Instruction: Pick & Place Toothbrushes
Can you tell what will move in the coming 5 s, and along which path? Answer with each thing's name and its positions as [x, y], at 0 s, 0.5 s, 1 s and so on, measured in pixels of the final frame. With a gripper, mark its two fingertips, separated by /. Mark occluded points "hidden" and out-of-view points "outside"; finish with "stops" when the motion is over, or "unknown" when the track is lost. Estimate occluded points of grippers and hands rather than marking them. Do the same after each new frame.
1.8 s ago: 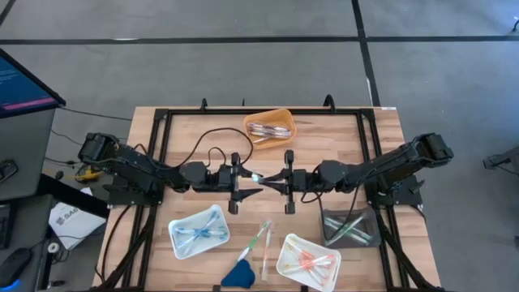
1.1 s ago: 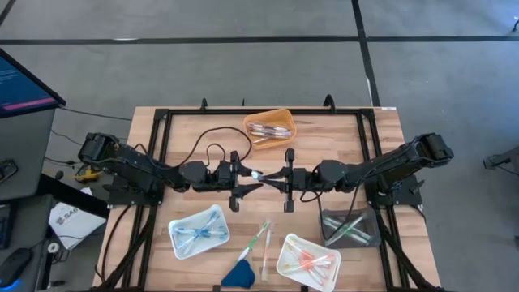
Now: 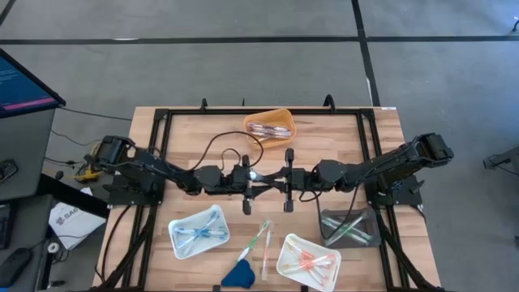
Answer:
blue toothbrush: [257, 177] [257, 177] [256, 175] [245, 171] [231, 186] [213, 214] [204, 226] [202, 229] [201, 231] stops
robot's left gripper: [274, 181]/[275, 186] [272, 182]/[272, 188] [272, 186]/[272, 187] [260, 183]/[260, 184] [231, 201]/[231, 202] [212, 236]/[212, 236] [191, 243]/[191, 243] [192, 242]/[193, 243] [192, 241]/[195, 244] [190, 239]/[197, 245] [209, 219]/[211, 222]
robot's right gripper: [259, 178]/[259, 178] [259, 178]/[259, 177] [259, 180]/[259, 178] [268, 180]/[269, 170] [278, 181]/[279, 167] stops

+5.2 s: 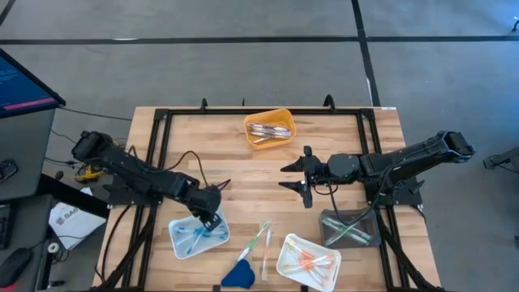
green toothbrush: [254, 241] [254, 241] [254, 241] [254, 241] [254, 241] [254, 241] [253, 240] [249, 228] [243, 199] [242, 187] [245, 187]
robot's left gripper: [212, 219]/[212, 220] [210, 223]/[210, 223] [231, 189]/[231, 189] [251, 241]/[251, 242] [258, 240]/[258, 240] [261, 245]/[261, 245] [262, 248]/[262, 248] [255, 232]/[255, 232] [254, 199]/[254, 199] [244, 184]/[243, 188] [251, 183]/[248, 194]
robot's right gripper: [279, 183]/[280, 171] [280, 184]/[281, 171] [281, 185]/[282, 173] [286, 179]/[288, 167] [290, 178]/[292, 167] [291, 179]/[293, 167] stops

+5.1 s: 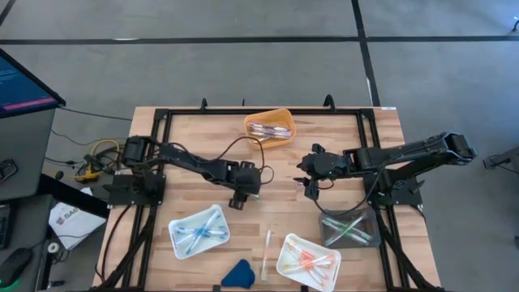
green toothbrush: [246, 187] hidden [260, 179] [260, 176] [245, 173] [247, 176] [249, 175] stops
robot's left gripper: [251, 183]/[248, 194] [250, 188]/[250, 189] [264, 174]/[264, 175] [262, 171]/[262, 172] [244, 168]/[244, 168] [246, 171]/[246, 172] [250, 170]/[250, 171] stops
robot's right gripper: [294, 178]/[296, 167] [294, 178]/[296, 167] [293, 178]/[296, 167] [289, 177]/[291, 166] [268, 184]/[269, 171] [259, 177]/[260, 164] [253, 178]/[255, 166] [249, 182]/[250, 169] [249, 181]/[250, 169] [249, 180]/[250, 168] [249, 174]/[250, 166]

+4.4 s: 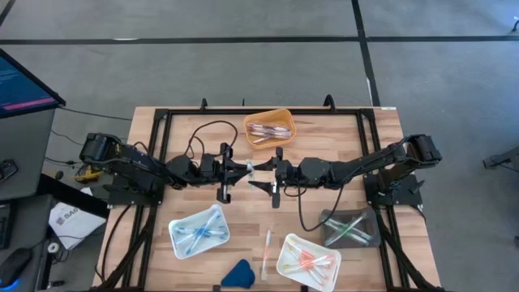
green toothbrush: [251, 174] [251, 174] [251, 174] [251, 173] [251, 173] [251, 173] [252, 173] [256, 172] [270, 173] [310, 185] [322, 200]
robot's right gripper: [249, 181]/[250, 169] [249, 174]/[250, 166] [249, 172]/[250, 169] [250, 171]/[250, 170] [250, 171]/[250, 171] [250, 172]/[250, 171] [251, 172]/[251, 172] [255, 172]/[255, 171] [269, 173]/[269, 173] [308, 185]/[308, 185] [337, 207]/[337, 207]

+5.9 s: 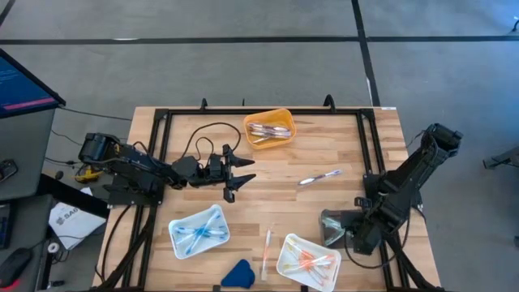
purple toothbrush: [319, 178] [319, 178] [319, 178] [319, 178] [319, 178] [319, 178] [319, 178] [319, 178] [316, 175] [307, 167] [294, 151]
robot's right gripper: [352, 230]/[352, 230] [349, 227]/[350, 224] [349, 229]/[350, 219] [343, 222]/[344, 210] [322, 184]/[323, 175] [314, 182]/[314, 174] [318, 179]/[318, 171] [321, 181]/[321, 173] [320, 181]/[320, 176] [314, 176]/[314, 176] [299, 157]/[299, 157]

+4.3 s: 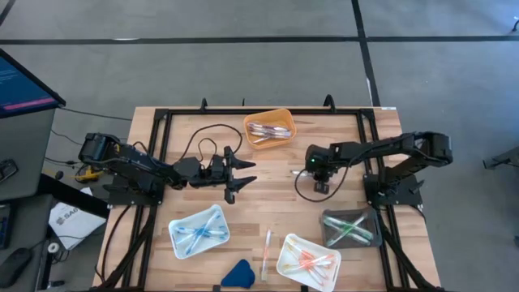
purple toothbrush: [313, 174] [299, 157] [285, 141] [270, 133] stops
robot's left gripper: [256, 165]/[257, 177] [256, 166]/[257, 178] [257, 166]/[257, 178] [254, 170]/[255, 181] [255, 175]/[254, 186] [254, 175]/[254, 186] [254, 175]/[254, 186] [255, 175]/[254, 186] [255, 175]/[254, 186] [254, 179]/[252, 190] [251, 182]/[247, 194]
robot's right gripper: [317, 178]/[317, 177] [308, 168]/[308, 168] [284, 140]/[284, 140] [271, 130]/[271, 130] [276, 123]/[276, 123] [271, 123]/[271, 123] [271, 123]/[271, 123] [271, 126]/[271, 118] [277, 143]/[278, 135] [276, 195]/[275, 187] [290, 237]/[287, 230]

